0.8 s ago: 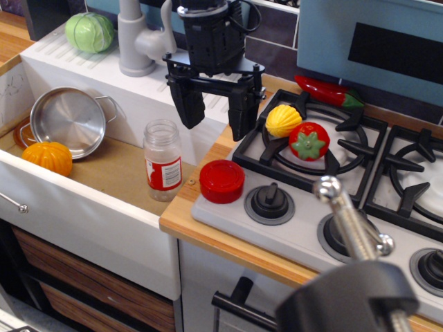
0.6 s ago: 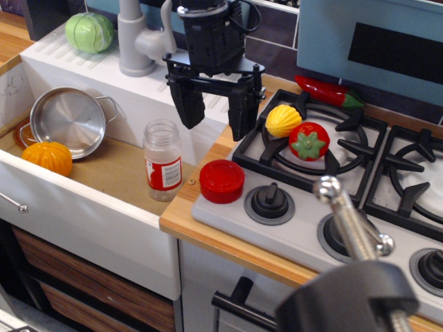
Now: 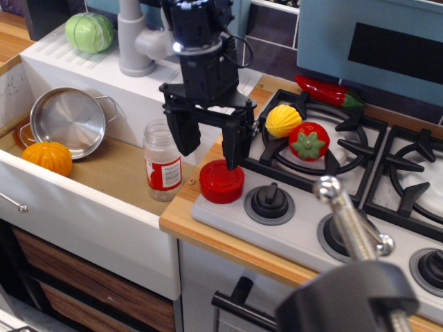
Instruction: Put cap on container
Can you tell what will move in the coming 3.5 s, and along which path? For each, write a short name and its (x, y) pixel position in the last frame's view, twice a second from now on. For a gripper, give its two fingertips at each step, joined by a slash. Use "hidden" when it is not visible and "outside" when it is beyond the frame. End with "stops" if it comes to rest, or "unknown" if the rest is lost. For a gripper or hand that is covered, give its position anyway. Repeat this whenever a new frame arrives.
red cap: (222, 181) (223, 181) (225, 183) (194, 130) (162, 115) (157, 114) (155, 118) (158, 129)
black gripper: (188, 153)/(233, 168) (194, 170)/(240, 186) (201, 178)/(245, 194) (173, 124)/(213, 138) (146, 108)/(176, 122) (143, 108)/(170, 122) (142, 112)/(167, 126) (144, 122)/(170, 136)

